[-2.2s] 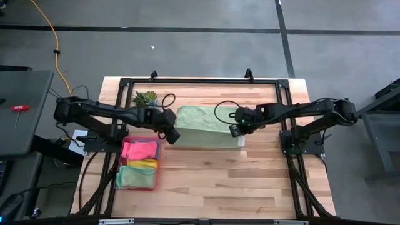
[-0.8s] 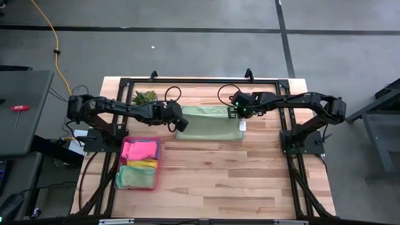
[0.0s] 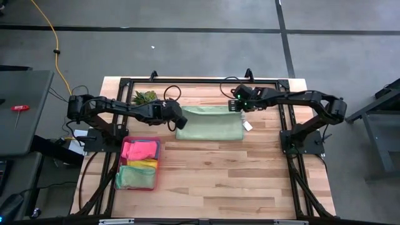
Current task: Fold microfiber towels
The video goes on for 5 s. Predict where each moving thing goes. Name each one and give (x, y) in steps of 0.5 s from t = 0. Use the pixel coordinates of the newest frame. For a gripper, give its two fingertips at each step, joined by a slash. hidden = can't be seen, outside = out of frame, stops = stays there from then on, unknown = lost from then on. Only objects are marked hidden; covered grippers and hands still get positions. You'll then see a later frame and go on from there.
robot's left gripper: (176, 111)/(178, 112) (171, 104)/(175, 107) (177, 112)/(181, 116) (177, 132)/(178, 138) (182, 133)/(182, 139) (179, 136)/(178, 142) (178, 137)/(177, 143) (178, 139)/(178, 140) (177, 139)/(177, 139) (177, 140)/(177, 140) (173, 144)/(173, 144)
robot's right gripper: (236, 108)/(242, 108) (239, 107)/(246, 106) (250, 122)/(256, 117) (246, 128)/(250, 122) (245, 129)/(250, 122) (245, 129)/(249, 122) (244, 131)/(248, 124) (239, 142)/(239, 134) (240, 144)/(239, 136) (240, 141)/(240, 141) (240, 149)/(240, 149)

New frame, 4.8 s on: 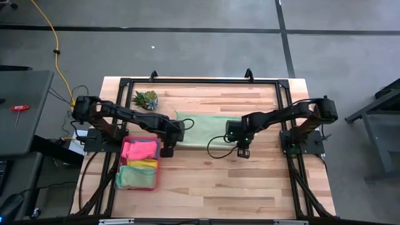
robot's left gripper: (174, 144)/(174, 144) (174, 140)/(174, 140) (178, 127)/(178, 127) (178, 119)/(178, 119) (179, 117)/(179, 117) (180, 116)/(181, 116) (178, 110)/(180, 113) (178, 105)/(180, 111) (181, 114)/(183, 120) (179, 122)/(179, 122) (178, 129)/(178, 129)
robot's right gripper: (240, 149)/(240, 149) (240, 142)/(240, 142) (240, 135)/(240, 135) (241, 130)/(241, 130) (241, 131)/(241, 131) (241, 129)/(241, 129) (239, 125)/(242, 123) (241, 117)/(247, 111) (239, 131)/(244, 128) (234, 131)/(238, 129) (237, 131)/(240, 130)

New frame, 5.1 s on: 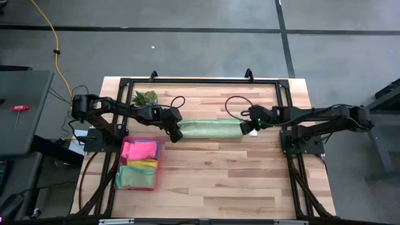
light green microfiber towel: (210, 129) (210, 129) (210, 129) (210, 129) (210, 129) (215, 129) (226, 129) (236, 128) (228, 128) (219, 128) (216, 128)
robot's left gripper: (178, 129)/(178, 129) (178, 129)/(178, 129) (179, 128)/(179, 128) (179, 128)/(179, 128) (179, 127)/(179, 127) (180, 126)/(180, 126) (192, 125)/(192, 125) (194, 122)/(194, 122) (193, 130)/(193, 130) (196, 129)/(196, 129) (197, 129)/(197, 129)
robot's right gripper: (240, 127)/(244, 126) (244, 126)/(252, 124) (238, 128)/(246, 126) (235, 131)/(243, 130) (233, 131)/(240, 130) (238, 130)/(239, 130) (262, 128)/(262, 128) (261, 124)/(261, 124) (246, 123)/(246, 123) (230, 126)/(230, 126) (222, 126)/(222, 126)

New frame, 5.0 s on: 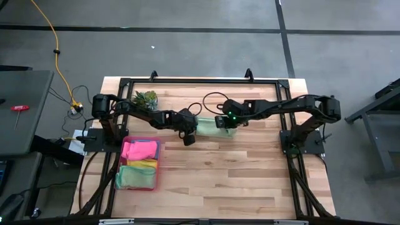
robot's left gripper: (197, 129)/(197, 129) (197, 130)/(197, 130) (198, 129)/(198, 129) (195, 127)/(195, 127) (208, 122)/(209, 124) (213, 117)/(213, 122) (196, 133)/(196, 136) (203, 118)/(203, 120) (211, 121)/(210, 127) (211, 123)/(210, 129) (210, 127)/(208, 133)
robot's right gripper: (222, 126)/(222, 126) (214, 124)/(218, 124) (208, 114)/(213, 114) (223, 113)/(228, 111) (224, 115)/(229, 112) (224, 114)/(229, 112) (224, 112)/(230, 110) stops

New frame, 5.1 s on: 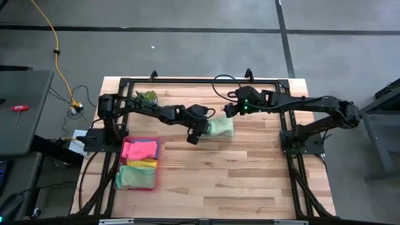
light green microfiber towel: (216, 127) (216, 127) (216, 127) (216, 126) (215, 125) (208, 123) (204, 121) stops
robot's left gripper: (210, 126)/(208, 132) (214, 127)/(212, 133) (212, 122)/(211, 128) (212, 124)/(211, 129) (212, 119)/(212, 120) (202, 114)/(202, 115) (196, 114)/(196, 114) (193, 113)/(193, 113) (194, 113)/(194, 113) (194, 114)/(194, 115) (187, 118)/(187, 118)
robot's right gripper: (224, 109)/(230, 108) (225, 109)/(231, 107) (225, 109)/(231, 107) (225, 109)/(231, 107) (225, 108)/(231, 106) (225, 108)/(231, 106) (222, 116)/(227, 112) (209, 129)/(209, 128) (203, 128)/(203, 128) (205, 126)/(205, 126) (206, 126)/(206, 126)

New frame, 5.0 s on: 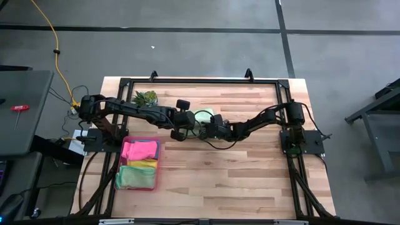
robot's left gripper: (187, 118)/(187, 118) (185, 128)/(185, 128) (185, 127)/(185, 127) (185, 121)/(185, 123) (187, 117)/(186, 124) (183, 112)/(182, 119) (198, 108)/(198, 109) (198, 128)/(198, 128) (195, 127)/(195, 127) (192, 98)/(193, 99) (189, 100)/(192, 105)
robot's right gripper: (206, 126)/(206, 126) (207, 125)/(207, 125) (206, 125)/(206, 125) (207, 125)/(207, 125) (215, 121)/(215, 121) (232, 113)/(232, 113) (226, 118)/(226, 118) (212, 119)/(212, 119) (213, 119)/(213, 119) (215, 107)/(215, 107) (216, 110)/(216, 110)

